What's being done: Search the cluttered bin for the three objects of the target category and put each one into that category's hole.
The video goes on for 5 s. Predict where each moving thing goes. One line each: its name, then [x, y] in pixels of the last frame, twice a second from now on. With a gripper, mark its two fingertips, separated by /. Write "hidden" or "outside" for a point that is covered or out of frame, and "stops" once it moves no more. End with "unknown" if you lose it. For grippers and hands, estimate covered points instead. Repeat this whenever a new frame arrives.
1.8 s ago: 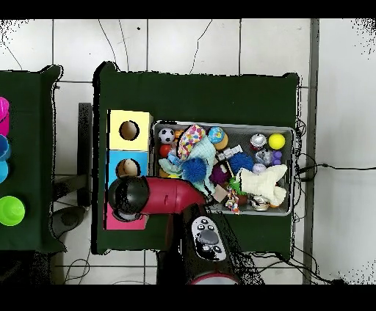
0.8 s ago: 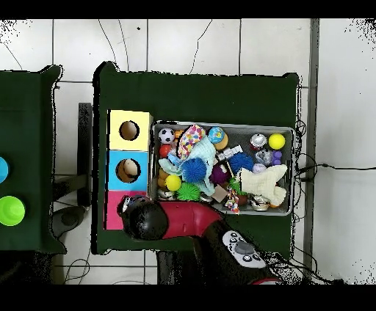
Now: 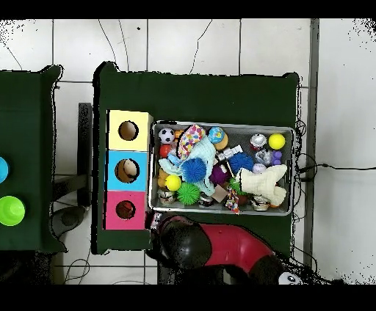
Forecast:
gripper: [152, 212]/[164, 215] [149, 219]/[161, 220] [146, 219]/[157, 219] [146, 219]/[158, 219] [150, 219]/[161, 220] [173, 216]/[185, 219] [170, 216]/[181, 217] [157, 211]/[167, 211] [158, 211]/[168, 211] [158, 211]/[168, 211] [166, 215]/[177, 216]

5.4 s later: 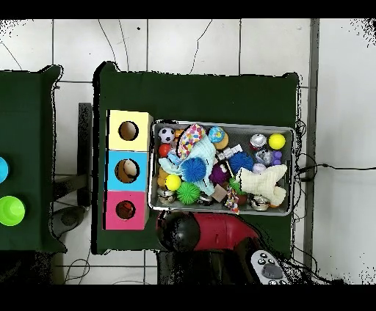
polka-dot cloth: [190, 141] [190, 141] [190, 141] [190, 141] [190, 141] [190, 141] [194, 141] [196, 140] [198, 140] [204, 140] [206, 140]
light blue towel: [195, 163] [195, 163] [195, 163] [195, 163] [195, 163] [196, 163] [198, 163] [199, 163] [202, 163] [209, 163] [215, 165]
globe ball: [216, 134] [216, 134] [216, 134] [216, 134] [216, 134] [216, 134] [217, 134] [218, 134] [220, 135] [226, 135] [229, 134]
gripper: [170, 216]/[182, 219] [161, 217]/[172, 219] [153, 213]/[164, 214] [156, 199]/[167, 200] [160, 182]/[172, 183] [162, 173]/[173, 174] [166, 164]/[176, 164] [166, 164]/[176, 164] [168, 163]/[179, 164] [184, 161]/[195, 163] [191, 166]/[201, 168]

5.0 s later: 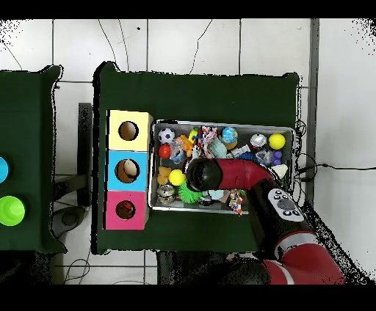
polka-dot cloth: [206, 140] [205, 140] [203, 140] [199, 140] [194, 142] stops
light blue towel: [215, 165] [216, 165] [215, 165] [213, 165] [209, 163] [206, 162] stops
gripper: [191, 165]/[201, 167] [197, 169]/[207, 171] [199, 170]/[209, 171] [194, 171]/[204, 172] [182, 178]/[193, 178] [166, 182]/[178, 180] [152, 188]/[163, 186] [154, 190]/[165, 188] stops

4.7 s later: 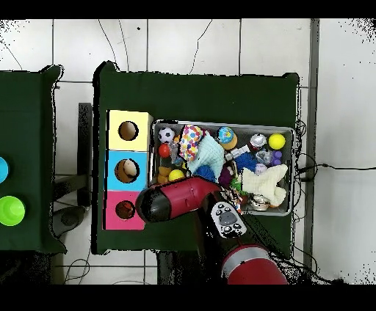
polka-dot cloth: [191, 143] [191, 143] [191, 143] [191, 143] [196, 140] [201, 139] [203, 138] [207, 138] [203, 141] [200, 141] [199, 141]
small soccer ball: [166, 136] [166, 136] [166, 136] [166, 136] [167, 134] [169, 131] [170, 130] [172, 131] [166, 132] stops
red ball: [165, 151] [165, 151] [165, 151] [165, 151] [166, 149] [168, 143] [170, 140] [174, 138] [175, 136] [176, 138] [176, 138]
crushed clear plastic bottle: [175, 152] [175, 152] [175, 152] [175, 152] [177, 147] [181, 141] [184, 138] [188, 137] [184, 143] [177, 147] [174, 148]
gripper: [154, 190]/[165, 188] [155, 189]/[166, 188] [159, 185]/[170, 183] [162, 176]/[172, 174] [163, 159]/[173, 158] [166, 142]/[177, 142] [167, 140]/[178, 139] [173, 140]/[183, 140] [177, 149]/[187, 150] [173, 154]/[183, 155] [172, 154]/[183, 155]

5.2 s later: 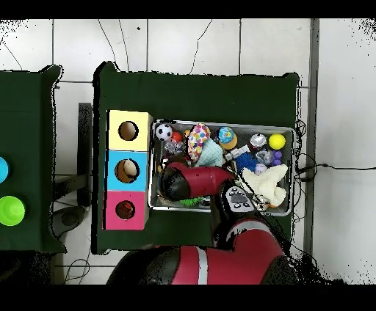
crushed clear plastic bottle: [174, 148] [174, 148] [174, 148] [174, 148] [174, 148] [174, 148] [172, 151] [169, 157] stops
gripper: [171, 155]/[181, 155] [162, 167]/[173, 166] [159, 170]/[171, 169] [155, 175]/[166, 174] [157, 176]/[168, 174] [158, 166]/[169, 165] [164, 172]/[174, 172] [165, 171]/[175, 170] [165, 171]/[175, 170] [168, 170]/[169, 170] [168, 170]/[169, 170]

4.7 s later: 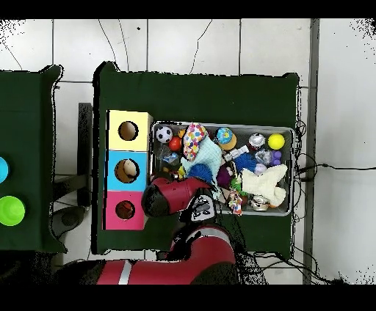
gripper: [168, 170]/[169, 170] [168, 170]/[169, 170] [168, 172]/[169, 171] [167, 172]/[169, 172] [167, 173]/[168, 173] [166, 175]/[167, 175] [164, 175]/[165, 175] [162, 178]/[163, 178] [159, 181]/[160, 181] stops

